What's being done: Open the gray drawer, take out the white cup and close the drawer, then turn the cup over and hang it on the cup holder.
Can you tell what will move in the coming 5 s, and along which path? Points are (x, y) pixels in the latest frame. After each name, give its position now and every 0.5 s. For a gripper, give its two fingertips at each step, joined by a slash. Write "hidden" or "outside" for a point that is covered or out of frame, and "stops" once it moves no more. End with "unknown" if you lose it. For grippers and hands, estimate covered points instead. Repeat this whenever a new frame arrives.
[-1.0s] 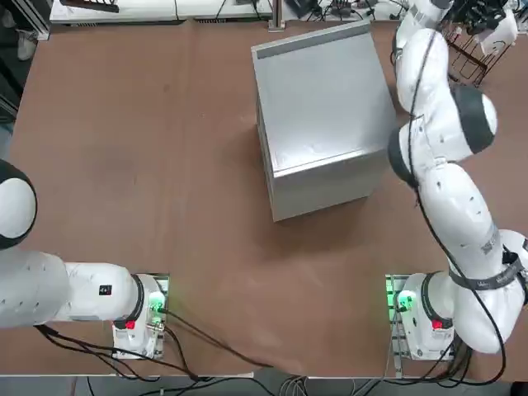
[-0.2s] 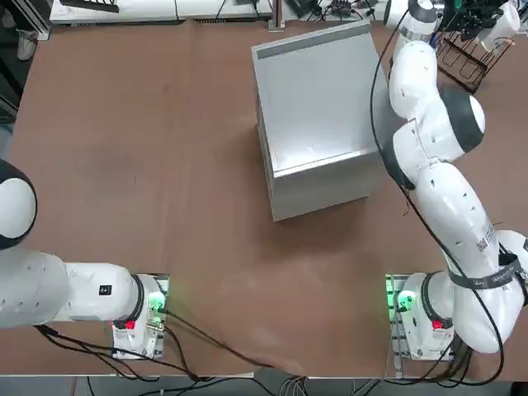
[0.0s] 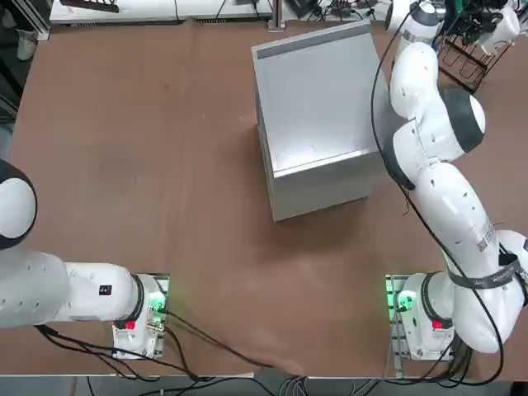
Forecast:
white cup: (500, 30) (507, 21) (503, 23) (497, 24) (494, 27) (491, 31) (488, 35) (488, 37) (483, 41) (476, 46) (471, 49)
right gripper: (501, 17)/(492, 27) (507, 10)/(497, 21) (502, 14)/(493, 25) (496, 16)/(489, 27) (492, 19)/(485, 30) (489, 23)/(482, 33) (486, 26)/(479, 36) (486, 30)/(479, 39) (485, 31)/(476, 32) (484, 31)/(471, 22) (483, 31)/(468, 14)

